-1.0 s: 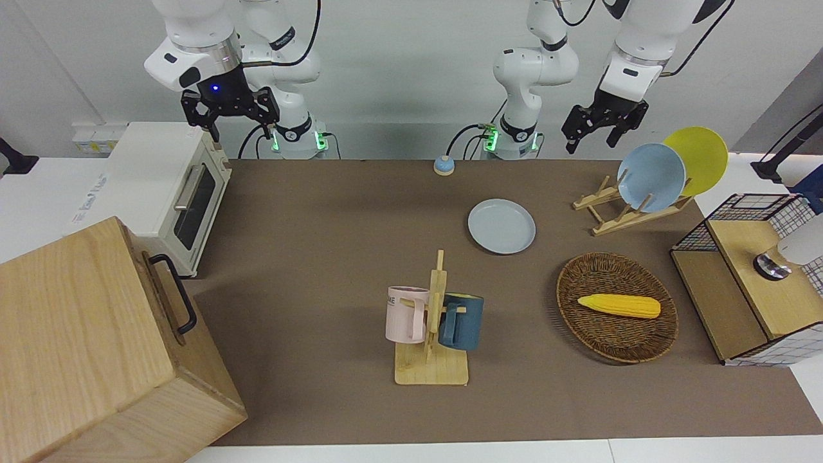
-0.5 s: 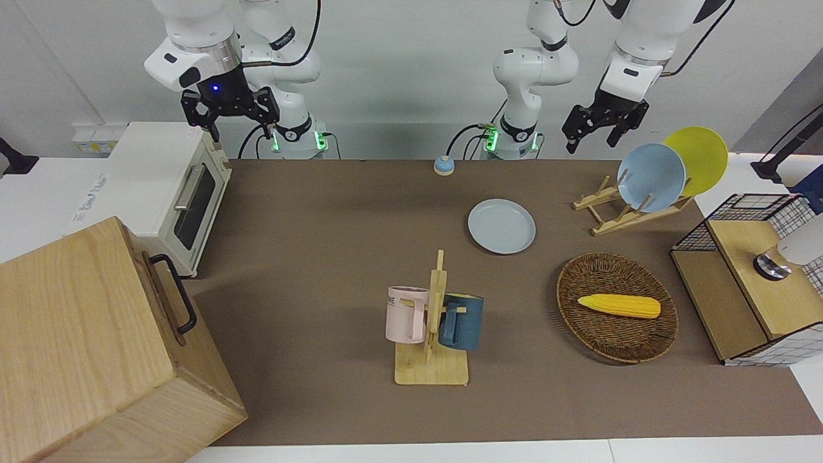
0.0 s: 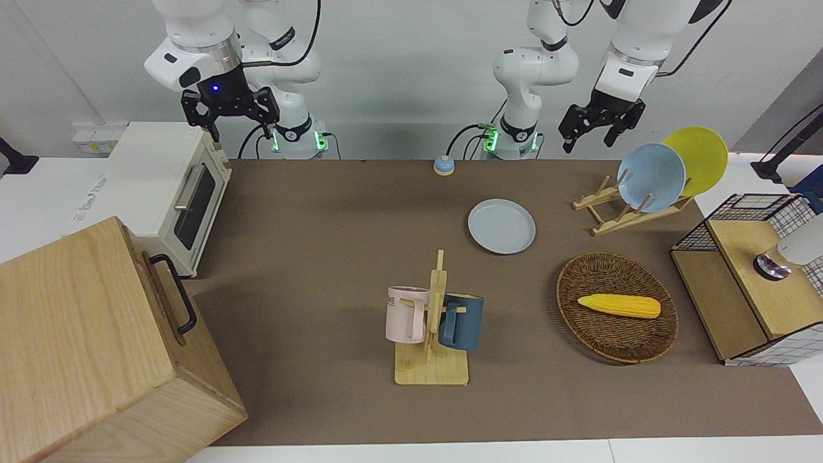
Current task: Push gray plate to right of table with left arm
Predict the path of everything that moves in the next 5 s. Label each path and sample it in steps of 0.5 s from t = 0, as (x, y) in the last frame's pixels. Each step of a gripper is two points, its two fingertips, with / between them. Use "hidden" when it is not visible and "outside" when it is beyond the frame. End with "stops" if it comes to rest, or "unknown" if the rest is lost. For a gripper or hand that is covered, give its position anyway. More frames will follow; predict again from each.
gray plate: (502, 226) (502, 226) (502, 226) (502, 226) (502, 226) (502, 226) (502, 226) (502, 227) (503, 231) (495, 232) (479, 231)
robot's left gripper: (562, 150)/(600, 144) (561, 150)/(599, 144) (570, 151)/(607, 144) (562, 159)/(598, 152) (551, 194)/(584, 187) (543, 207)/(573, 200) (535, 220)/(563, 214) (531, 228)/(553, 222) (527, 227)/(543, 223) (530, 225)/(531, 225) (510, 223)/(511, 223)

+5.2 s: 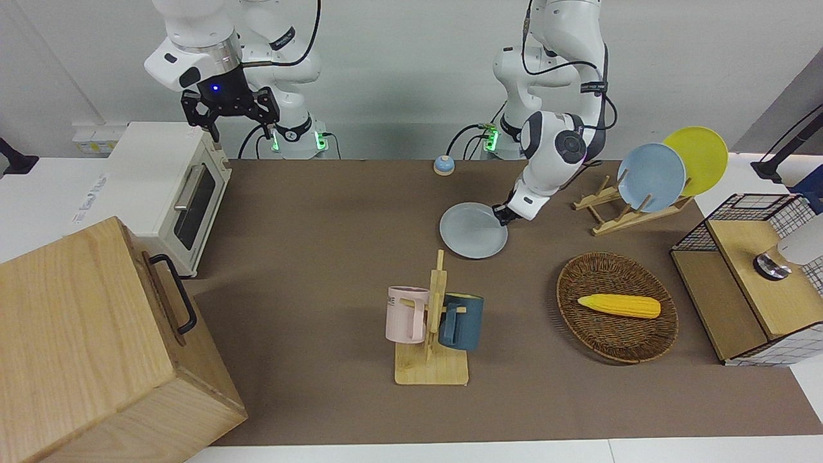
gray plate: (473, 230) (447, 229) (419, 224) (399, 221) (378, 217) (362, 218) stops
robot's left gripper: (502, 223)/(503, 223) (476, 222)/(477, 222) (449, 217)/(450, 217) (425, 213)/(426, 212) (406, 209)/(407, 209) (391, 208)/(392, 208) (380, 211)/(390, 209) (372, 209)/(399, 205) (392, 206)/(421, 203) (456, 207)/(488, 205) (506, 204)/(539, 203)

